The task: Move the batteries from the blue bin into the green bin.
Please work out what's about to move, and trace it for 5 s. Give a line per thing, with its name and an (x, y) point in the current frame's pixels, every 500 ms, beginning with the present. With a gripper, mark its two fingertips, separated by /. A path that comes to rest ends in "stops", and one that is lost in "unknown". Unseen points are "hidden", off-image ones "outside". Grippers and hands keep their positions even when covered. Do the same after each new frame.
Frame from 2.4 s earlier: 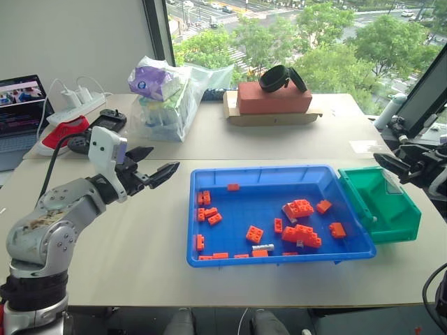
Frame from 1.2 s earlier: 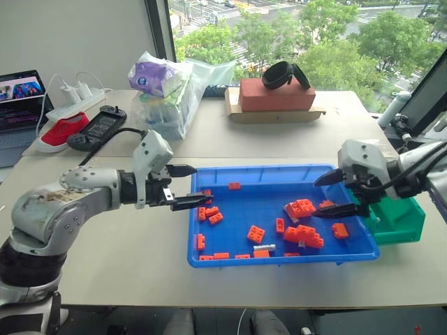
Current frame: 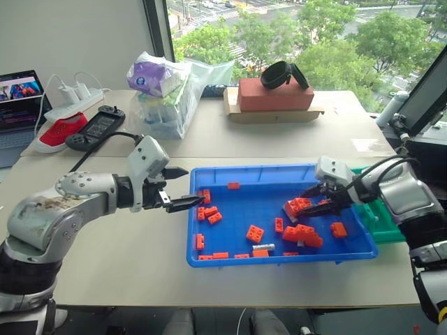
small orange brick stack: (298, 209) (291, 188) (287, 181) (287, 183) stops
silver battery: (290, 215) (277, 217) (270, 216) (270, 215) (270, 215) (270, 215) (272, 212) (275, 208) hidden hidden hidden
narrow orange brick: (279, 225) (273, 226) (269, 225) (269, 224) (269, 224) (269, 224) (269, 225) (270, 227) (270, 227) stops
left gripper: (189, 172)/(205, 198) (189, 173)/(205, 199) (187, 172)/(204, 198) (188, 174)/(205, 200) (190, 174)/(207, 200) (191, 174)/(207, 200) (192, 175)/(209, 200) (194, 175)/(212, 201) (199, 175)/(216, 201) (204, 175)/(221, 201) (208, 174)/(226, 201)
right gripper: (299, 195)/(297, 213) (295, 181)/(290, 194) (296, 163)/(290, 182) (276, 173)/(270, 198) (266, 186)/(260, 203) (265, 202)/(261, 210) (267, 205)/(262, 211) (270, 201)/(266, 206) (299, 190)/(291, 197) (335, 176)/(320, 187) (332, 177)/(323, 195)

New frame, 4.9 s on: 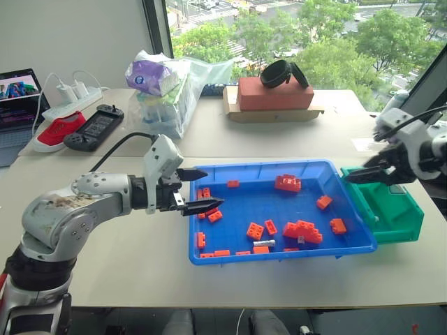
large orange brick stack: (302, 231) (306, 225) (307, 216) (309, 192) stops
silver battery: (300, 233) (304, 234) (304, 234) (304, 235) (306, 236) (304, 234) (304, 234) (305, 234) (310, 214) (350, 184) hidden
right gripper: (363, 165)/(344, 179) (323, 183)/(316, 199) (313, 191)/(308, 203) (311, 177)/(306, 188) (322, 168)/(315, 188) (308, 200)/(305, 228) (304, 221)/(298, 235) (304, 229)/(298, 237) (309, 209)/(305, 214) (349, 180)/(344, 185) (376, 166)/(360, 174)

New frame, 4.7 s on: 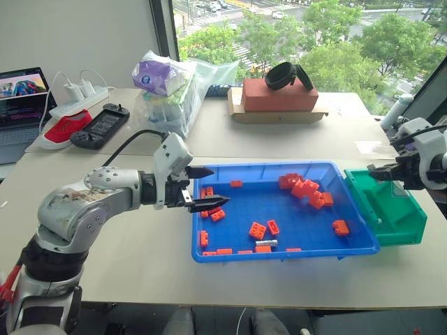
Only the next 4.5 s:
silver battery: (267, 244) (267, 244) (267, 244) (267, 244) (267, 244) (267, 244) (267, 236) (269, 218) (369, 165) hidden
left gripper: (214, 172)/(230, 199) (214, 172)/(230, 199) (212, 172)/(228, 198) (212, 169)/(229, 196) (211, 169)/(228, 195) (209, 170)/(226, 196) (209, 170)/(226, 197) (211, 171)/(228, 198) (223, 174)/(237, 202) (221, 165)/(237, 192)
right gripper: (374, 170)/(369, 174) (377, 163)/(354, 173) (303, 209)/(294, 234) (277, 216)/(277, 237) (270, 223)/(273, 235) (272, 234)/(273, 245) (272, 232)/(272, 241) (271, 213)/(271, 222) (374, 166)/(369, 172) (377, 183)/(362, 195)

